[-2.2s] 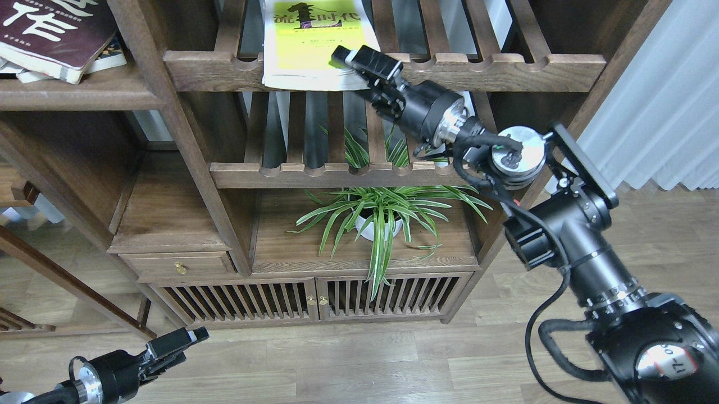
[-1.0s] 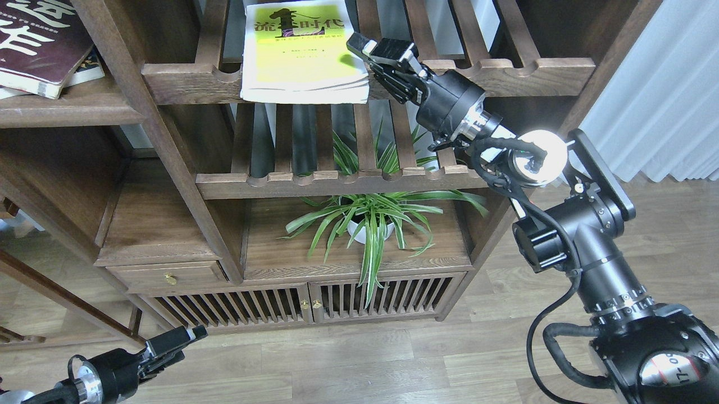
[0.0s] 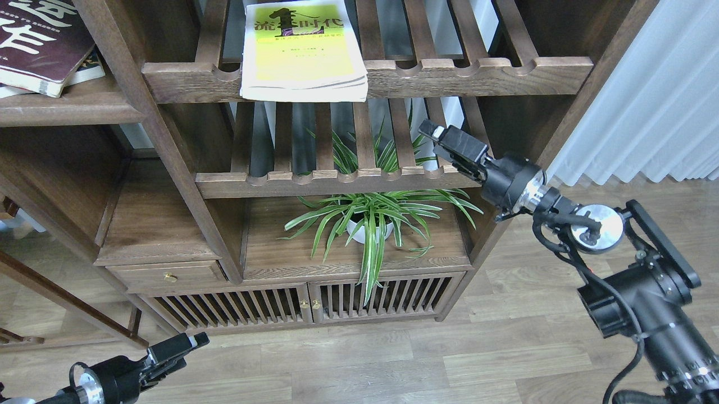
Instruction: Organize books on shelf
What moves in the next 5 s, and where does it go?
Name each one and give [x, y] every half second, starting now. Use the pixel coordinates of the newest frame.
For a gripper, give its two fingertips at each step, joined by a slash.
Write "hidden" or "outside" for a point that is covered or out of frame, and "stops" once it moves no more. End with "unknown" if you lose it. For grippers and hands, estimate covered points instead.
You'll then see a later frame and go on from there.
yellow-green book: [301, 47] [301, 47] [301, 47] [301, 47] [301, 47] [301, 47] [301, 47] [290, 46] [284, 56] [314, 91] [297, 172]
robot's left gripper: [194, 331]/[214, 374] [194, 335]/[213, 379] [194, 337]/[213, 381] [187, 341]/[206, 385] [185, 342]/[205, 385] [182, 347]/[202, 390] [180, 347]/[200, 390] [179, 346]/[200, 389] [174, 340]/[196, 382] [179, 320]/[204, 359] [211, 259]/[244, 294]
robot's right gripper: [448, 115]/[416, 159] [432, 143]/[397, 185] [377, 139]/[341, 179] [363, 89]/[325, 133] [356, 79]/[319, 127] [352, 66]/[318, 112] [349, 59]/[320, 99] [325, 63]/[322, 67] [313, 63]/[312, 64] [352, 117]/[352, 117] [329, 210]/[328, 210]

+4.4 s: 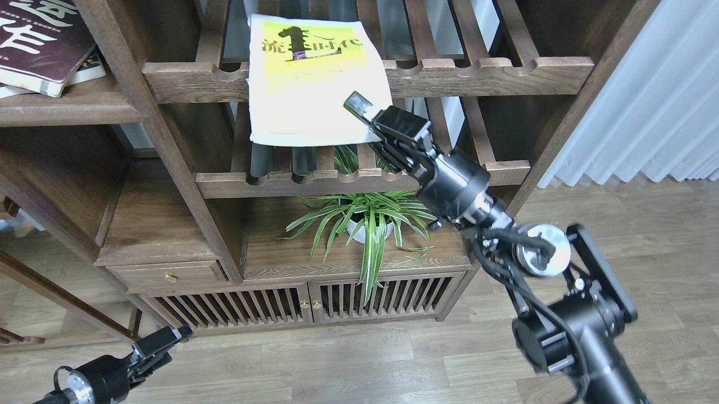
yellow-green book: [316, 81] [299, 162] [286, 214] [276, 221] [286, 226] [308, 237] [304, 242] [307, 237] [307, 227] [302, 227] [215, 244]
robot's left gripper: [176, 326]/[200, 366] [208, 265]/[240, 299] [238, 239]/[275, 276] [247, 228]/[284, 267] [245, 230]/[282, 270] [237, 244]/[275, 285] [240, 236]/[277, 275] [275, 223]/[310, 257] [304, 225]/[304, 225] [302, 238]/[302, 238] [219, 250]/[219, 250]
robot's right gripper: [347, 103]/[347, 103] [336, 200]/[335, 201] [317, 224]/[317, 224] [311, 244]/[311, 245] [319, 248]/[318, 249] [333, 253]/[332, 254] [327, 253]/[327, 254] [324, 257]/[324, 258] [323, 255]/[322, 256] [340, 245]/[312, 294] [348, 258]/[322, 304]

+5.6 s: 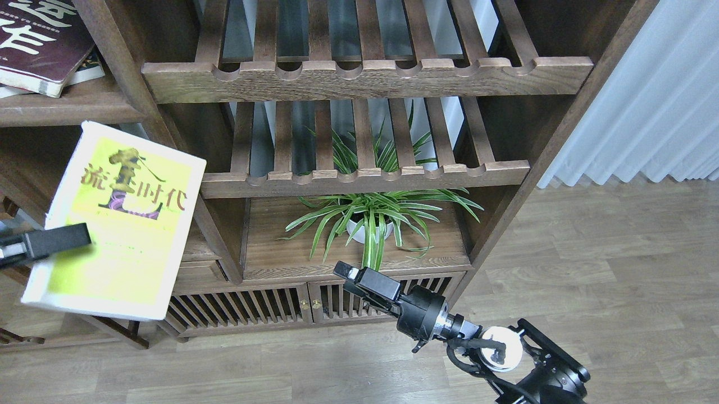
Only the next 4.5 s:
yellow-green book: [118, 221] [58, 118] hidden [7, 9] [10, 4] [21, 20] [31, 36] stops
robot's left gripper: [120, 249]/[120, 249] [20, 110]/[20, 110] outside outside outside outside outside outside [6, 184]/[7, 246] [192, 288]/[206, 334]
robot's right gripper: [352, 254]/[327, 299] [352, 249]/[328, 293] [352, 249]/[328, 293] [353, 249]/[328, 294] [353, 251]/[329, 296] [354, 251]/[329, 296] [355, 250]/[331, 294] [356, 249]/[331, 293] [359, 256]/[334, 299] [364, 265]/[340, 307]

